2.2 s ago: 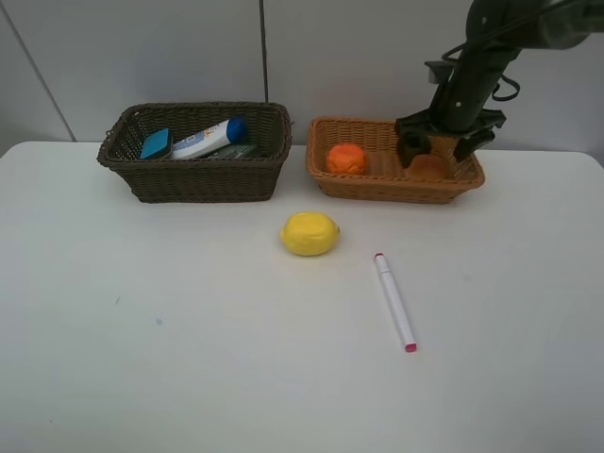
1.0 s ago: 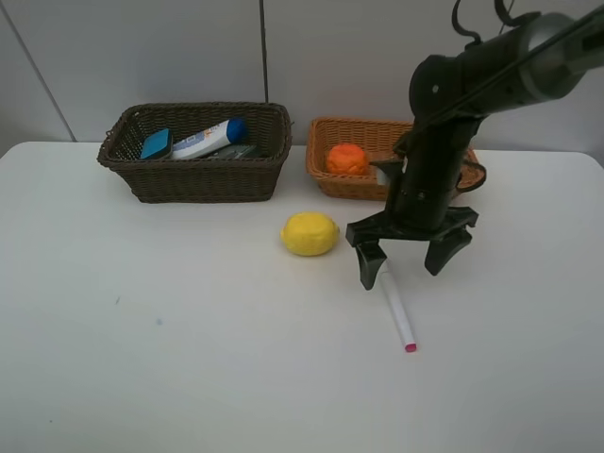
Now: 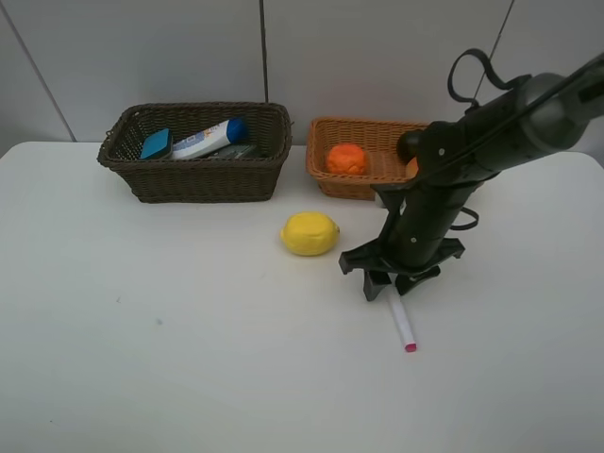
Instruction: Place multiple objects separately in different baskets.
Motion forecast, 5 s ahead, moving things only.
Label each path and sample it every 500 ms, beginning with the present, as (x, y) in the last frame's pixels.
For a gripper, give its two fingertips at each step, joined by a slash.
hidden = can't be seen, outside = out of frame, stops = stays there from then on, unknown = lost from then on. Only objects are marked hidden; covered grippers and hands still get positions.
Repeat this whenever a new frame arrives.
white marker with pink ends: (395, 302) (398, 290) (336, 192) (275, 95) (244, 89) (232, 125) stops
black robot gripper: (370, 300)/(401, 294) (383, 281)/(399, 276) (314, 192)/(328, 188) (245, 103)/(258, 100) (226, 73)/(261, 65) (236, 80)/(299, 62) (260, 139)/(311, 110) (288, 222)/(322, 189) (297, 244)/(318, 215) (300, 253)/(319, 227) (302, 262)/(319, 236)

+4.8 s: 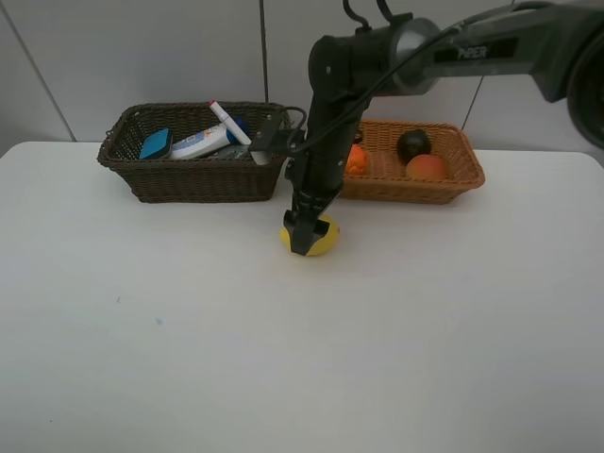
yellow lemon: (310, 233) (310, 233) (308, 231) (304, 197) (299, 163) (325, 132) (407, 116) (384, 160) stops
dark avocado: (413, 146) (413, 146) (413, 146) (413, 146) (413, 146) (413, 146) (413, 146) (426, 146) (423, 146) stops
black robot gripper: (301, 255)/(319, 230) (304, 276)/(320, 248) (300, 272)/(317, 243) (296, 234)/(313, 207) (292, 197)/(309, 171) (313, 160)/(335, 138) (385, 130)/(425, 113) (387, 138)/(433, 131) (482, 115)/(520, 110) (573, 93)/(602, 90) outside

